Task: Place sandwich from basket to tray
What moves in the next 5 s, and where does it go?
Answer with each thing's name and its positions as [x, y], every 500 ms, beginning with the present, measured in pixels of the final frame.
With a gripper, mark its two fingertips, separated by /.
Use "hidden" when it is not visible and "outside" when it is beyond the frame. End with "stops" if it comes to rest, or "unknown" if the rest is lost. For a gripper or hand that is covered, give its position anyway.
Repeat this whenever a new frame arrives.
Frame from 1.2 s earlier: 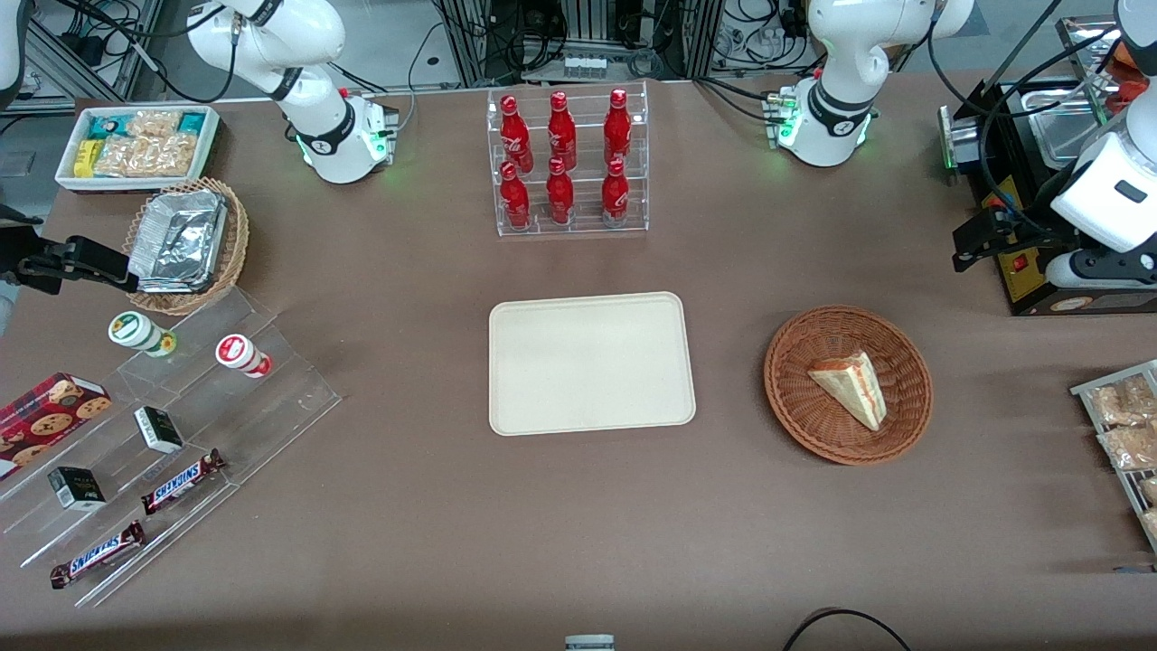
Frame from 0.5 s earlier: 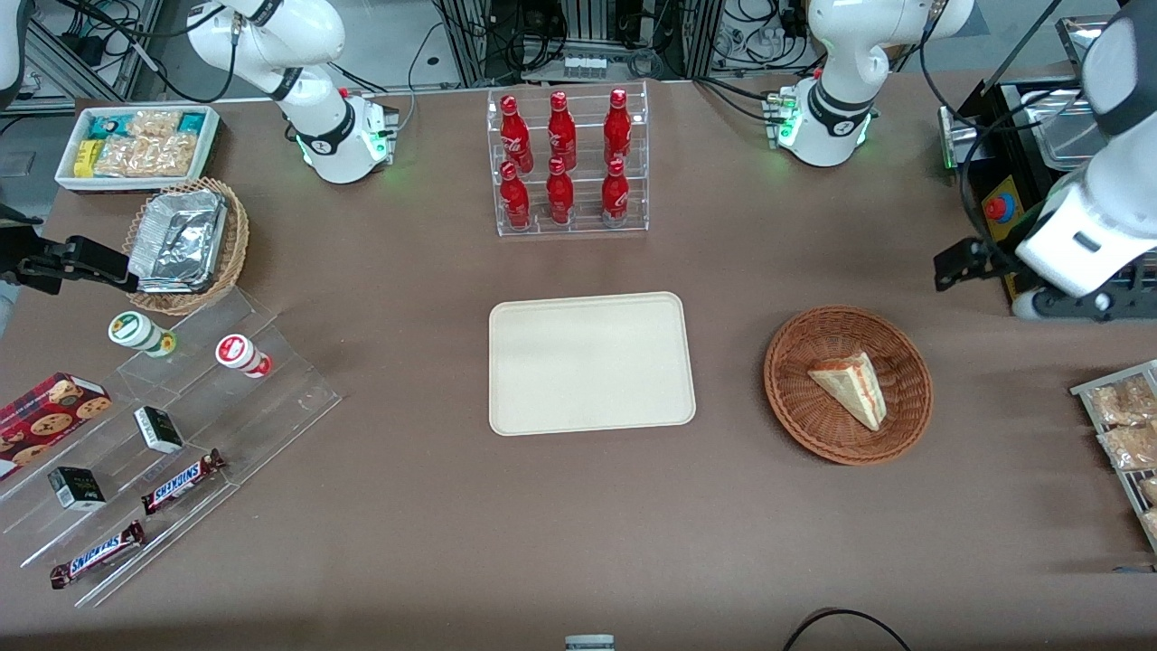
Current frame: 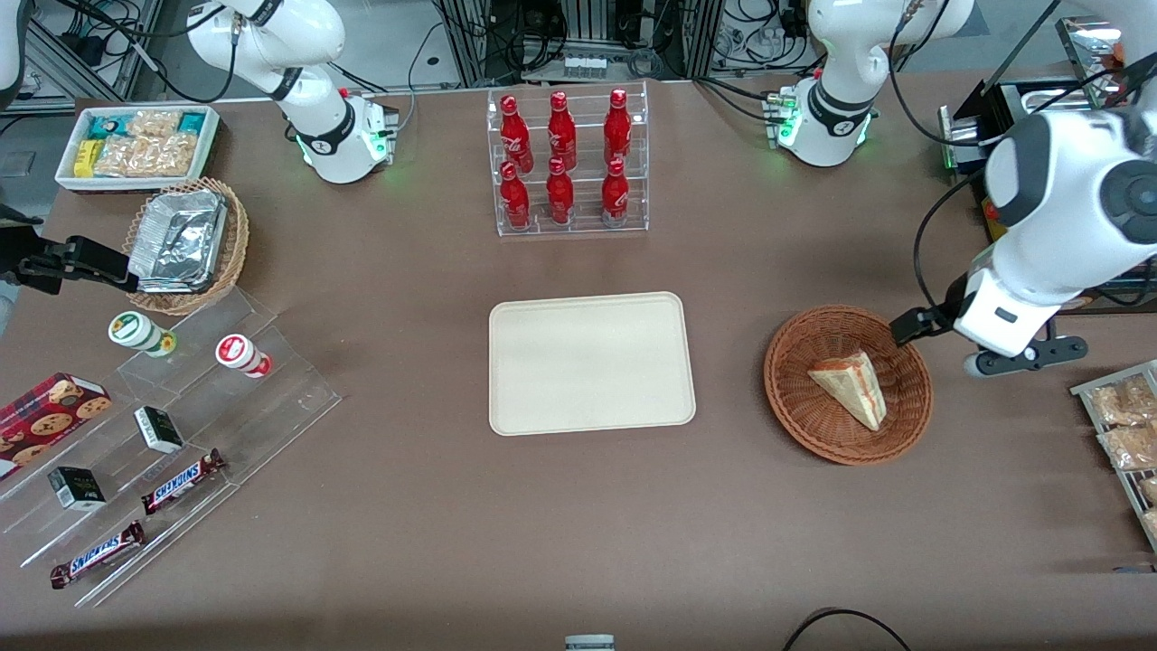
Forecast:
triangular sandwich: [853, 387] [853, 387] [853, 387] [853, 387] [854, 389] [856, 379] [810, 365] [713, 362] [620, 358] [606, 354] [592, 350]
gripper: [899, 341]/[958, 329] [865, 361]/[907, 337] [848, 374]/[881, 348] [842, 379]/[874, 352] [841, 380]/[859, 366] [855, 369]/[862, 364] [810, 345]/[820, 340] [683, 337]/[693, 334] [609, 337]/[618, 336] [585, 332]/[594, 331] [582, 331]/[590, 331]

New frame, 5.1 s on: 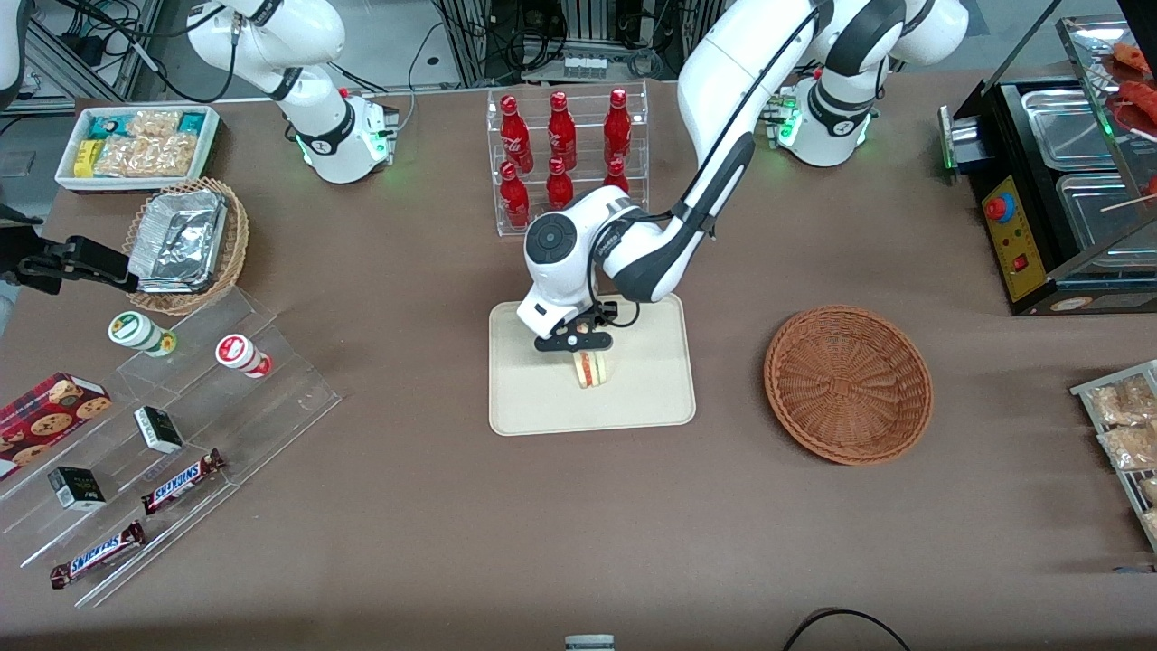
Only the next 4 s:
gripper: [578, 330]/[592, 329] [564, 328]/[608, 322] [610, 332]/[665, 316] [758, 320]/[823, 299] [883, 273]/[955, 264] [940, 240]/[1016, 244] [948, 239]/[1028, 244] [957, 235]/[1037, 239] [958, 235]/[1038, 239]

